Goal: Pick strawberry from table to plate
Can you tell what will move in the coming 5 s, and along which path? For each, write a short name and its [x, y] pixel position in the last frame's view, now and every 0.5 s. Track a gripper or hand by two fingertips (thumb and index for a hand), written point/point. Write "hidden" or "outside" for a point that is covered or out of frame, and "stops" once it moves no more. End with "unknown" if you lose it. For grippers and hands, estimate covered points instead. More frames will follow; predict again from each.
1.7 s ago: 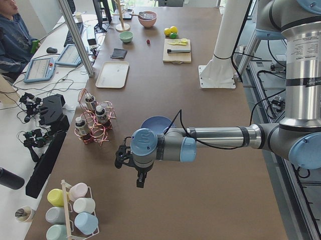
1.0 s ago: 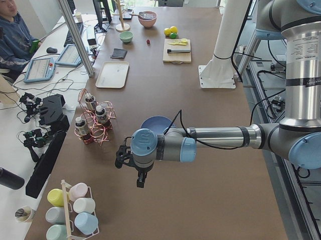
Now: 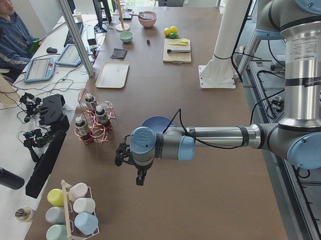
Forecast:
blue plate: [158, 129] [158, 129] [158, 129] [158, 129] [158, 129] [158, 129] [158, 129] [158, 129] [158, 129] [157, 122] [155, 112]
robot's left gripper: [142, 181]/[146, 162] [139, 180]/[144, 161] [130, 171]/[136, 152] [129, 152]/[137, 136] [131, 140]/[139, 125] [136, 148]/[142, 135] [145, 151]/[151, 138] [148, 151]/[153, 140] [150, 148]/[153, 142] [151, 147]/[153, 143] [150, 135]/[150, 134]

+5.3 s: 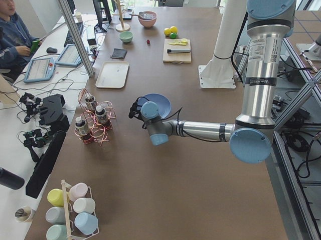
blue plate: [154, 106] [152, 93] [153, 83] [155, 74] [156, 73] stops
hand on the left: [29, 47]/[31, 50] [25, 28]/[27, 30] [25, 23]/[28, 26] [24, 19]/[29, 21] [23, 20]/[29, 21] [22, 20]/[30, 20] outside outside outside outside outside
robot's left gripper: [147, 121]/[147, 121] [141, 102]/[141, 101] [146, 88]/[146, 88] [150, 83]/[150, 82] [151, 81]/[151, 80] [149, 88]/[152, 81] [143, 102]/[148, 92] [133, 124]/[141, 113] [130, 140]/[139, 128] [131, 144]/[140, 131] [131, 144]/[140, 131]
robot's right gripper: [163, 4]/[160, 1] [163, 4]/[160, 1] [163, 5]/[160, 1] [163, 5]/[160, 1] [162, 5]/[160, 1] [159, 7]/[156, 3] [155, 14]/[154, 10] [151, 27]/[151, 23] [146, 39]/[147, 34] [145, 43]/[146, 38] [146, 43]/[147, 39]

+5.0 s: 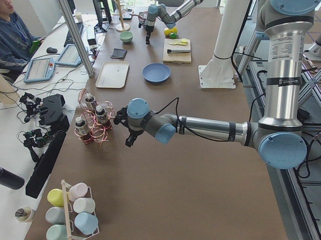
red strawberry: [148, 42] [149, 44] [149, 46] [149, 49] [153, 59] [156, 69] [156, 72] stops
robot's left gripper: [131, 144]/[140, 131] [131, 144]/[140, 131] [135, 153]/[141, 137] [139, 169]/[144, 152] [140, 171]/[145, 154] [142, 173]/[147, 156] [143, 173]/[147, 156] [143, 173]/[148, 156] [145, 175]/[150, 158] stops
robot's right gripper: [146, 43]/[147, 39] [146, 43]/[146, 41] [144, 44]/[145, 43] [148, 50]/[150, 48] [156, 62]/[157, 61] [155, 69]/[156, 68] [154, 72]/[156, 71] [150, 71]/[155, 67] [144, 57]/[149, 53] [143, 35]/[145, 31] [152, 15]/[152, 10]

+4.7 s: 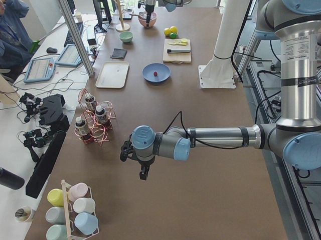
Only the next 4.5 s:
hand on the left: outside outside outside outside outside outside [2, 23]/[3, 20] [13, 31]/[16, 30] [25, 39]/[28, 39] [35, 46]/[39, 47]
robot's left gripper: [146, 176]/[150, 158] [145, 176]/[150, 158] [146, 176]/[150, 159] [146, 177]/[150, 160] [148, 181]/[152, 163] [149, 183]/[152, 165] stops
robot's right gripper: [146, 26]/[148, 21] [156, 9]/[155, 4] [160, 4]/outside stops

